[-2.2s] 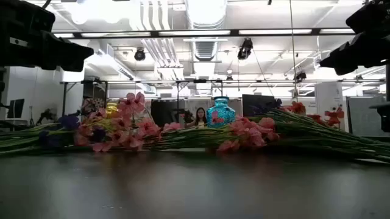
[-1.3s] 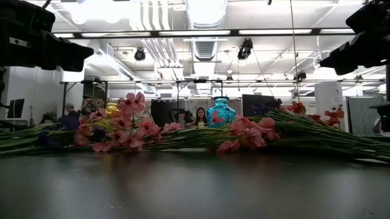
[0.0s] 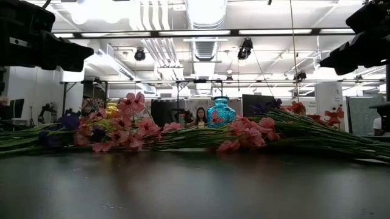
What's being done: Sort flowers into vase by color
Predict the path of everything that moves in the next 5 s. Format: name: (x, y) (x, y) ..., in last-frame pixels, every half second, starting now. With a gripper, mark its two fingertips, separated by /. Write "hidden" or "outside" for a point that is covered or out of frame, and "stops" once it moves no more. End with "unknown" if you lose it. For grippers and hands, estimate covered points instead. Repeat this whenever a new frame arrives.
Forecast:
left gripper: (93, 51)/(92, 53) (93, 51)/(92, 53) (93, 51)/(92, 53) (93, 51)/(92, 53) (93, 51)/(92, 53) (93, 51)/(92, 53) (93, 51)/(92, 53) (92, 41)/(91, 43) (85, 1)/(84, 3) (93, 4)/(93, 6) (122, 13)/(118, 16)
right gripper: (319, 63)/(321, 66) (319, 63)/(321, 66) (319, 63)/(321, 66) (319, 63)/(321, 66) (319, 63)/(321, 66) (319, 63)/(321, 66) (319, 63)/(321, 66) (319, 63)/(320, 66) (319, 63)/(320, 66) (324, 43)/(323, 55) (314, 16)/(312, 27)

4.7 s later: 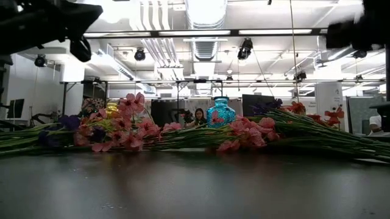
purple flower bunch: (44, 134) (44, 134) (44, 134) (44, 134) (44, 134) (45, 133) (51, 115) (97, 26) hidden hidden (148, 26)
pink flower bunch: (107, 128) (107, 128) (107, 128) (107, 128) (107, 128) (107, 128) (108, 128) (119, 118) (138, 126) (102, 129) (102, 129)
left gripper: (101, 7)/(102, 11) (133, 20)/(125, 22) (56, 49)/(65, 45) (3, 92)/(14, 86) (0, 128)/(2, 121) (0, 142)/(0, 138) (3, 117)/(3, 116) (40, 15)/(43, 15) outside outside (150, 30)/(149, 32)
right gripper: (328, 28)/(326, 46) (302, 7)/(300, 12) (284, 2)/(282, 5) (270, 2)/(269, 7) (269, 7)/(268, 12) (269, 12)/(269, 17) (269, 13)/(269, 18) (270, 13)/(270, 19) (272, 21)/(272, 26) (272, 23)/(272, 29) (269, 27)/(270, 33)

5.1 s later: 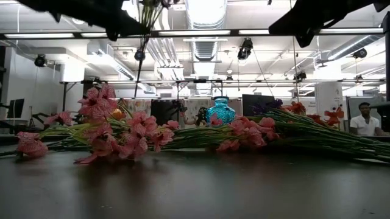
purple flower bunch: (148, 26) (140, 29) (140, 32) (132, 37) (127, 40) (123, 42) (123, 49) (123, 58) (123, 66) (132, 67) (132, 67)
left gripper: (150, 30)/(149, 32) (142, 33)/(141, 35) (142, 35)/(141, 37) (135, 41)/(134, 43) (130, 43)/(129, 45) (126, 43)/(125, 45) (127, 49)/(126, 52) (122, 62)/(118, 66) (111, 77)/(101, 83) (82, 73)/(68, 85) (96, 27)/(99, 54)
right gripper: (268, 28)/(270, 33) (263, 46)/(264, 50) (255, 56)/(257, 60) (252, 48)/(254, 53) (250, 49)/(252, 53) (248, 51)/(251, 56) (247, 52)/(250, 57) (247, 52)/(250, 57) (247, 52)/(250, 57) (249, 44)/(250, 56) (251, 49)/(246, 68)

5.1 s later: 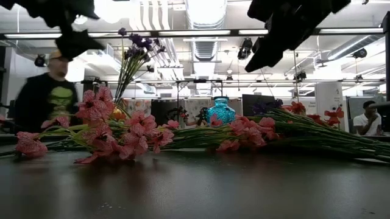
pink flower bunch: (102, 129) (102, 129) (101, 130) (99, 129) (68, 115) (46, 112) (41, 122) (42, 123) (42, 124) stops
pink flower bunch: (219, 136) (219, 136) (219, 136) (219, 134) (200, 86) (186, 38) (184, 11) (205, 25) (205, 25) (214, 24) (230, 25)
left gripper: (99, 18)/(105, 48) (147, 53)/(150, 71) (188, 123)/(183, 121) (186, 147)/(181, 143) (177, 98)/(174, 99) (176, 43)/(173, 44) (183, 0)/(181, 0) (214, 0)/(211, 1) (204, 4)/(202, 8) (176, 17)/(172, 30) (168, 30)/(164, 43)
right gripper: (252, 50)/(246, 70) (259, 36)/(258, 54) (264, 32)/(262, 50) (264, 32)/(263, 51) (269, 25)/(270, 40) (252, 17)/(252, 30) (217, 12)/(214, 26) (195, 24)/(197, 37) (198, 27)/(199, 32) (207, 30)/(209, 34) (224, 42)/(225, 45)

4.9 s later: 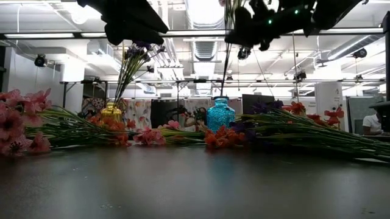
pink flower bunch: (231, 21) (228, 36) (228, 35) (229, 37) (225, 18) (227, 19) (228, 23) (229, 27) (230, 32) (230, 38) (230, 44)
right gripper: (225, 38)/(226, 41) (221, 51)/(223, 54) (222, 47)/(223, 50) (223, 47)/(224, 50) (218, 30)/(220, 33) (221, 32)/(222, 35) (222, 35)/(223, 38) (223, 38)/(224, 41) (224, 41)/(225, 44) (224, 44)/(225, 47) (224, 47)/(225, 51)

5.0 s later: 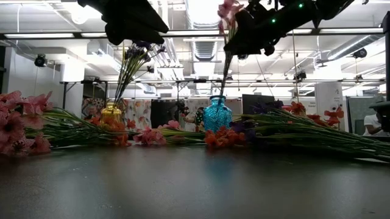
pink flower bunch: (230, 44) (233, 48) (234, 51) (235, 50) (235, 51) (235, 51) stops
orange flower bunch: (327, 121) (327, 121) (327, 121) (327, 121) (327, 121) (328, 120) (330, 119) (326, 103) (312, 64) (294, 27) (285, 19)
left gripper: (169, 30)/(164, 43) (133, 66)/(127, 74) (110, 88)/(104, 93) (108, 89)/(103, 94) (109, 88)/(103, 94) (109, 88)/(104, 94) (109, 88)/(104, 94) (110, 88)/(104, 93) (112, 87)/(107, 92) (114, 84)/(109, 91) (116, 84)/(111, 91)
right gripper: (224, 47)/(225, 51) (235, 53)/(241, 60) (251, 62)/(260, 72) (284, 80)/(293, 90) (330, 106)/(343, 109) (359, 125)/(372, 124) (362, 134)/(369, 132) (350, 119)/(353, 119) (316, 71)/(320, 74) (291, 32)/(293, 35) (280, 26)/(283, 29)

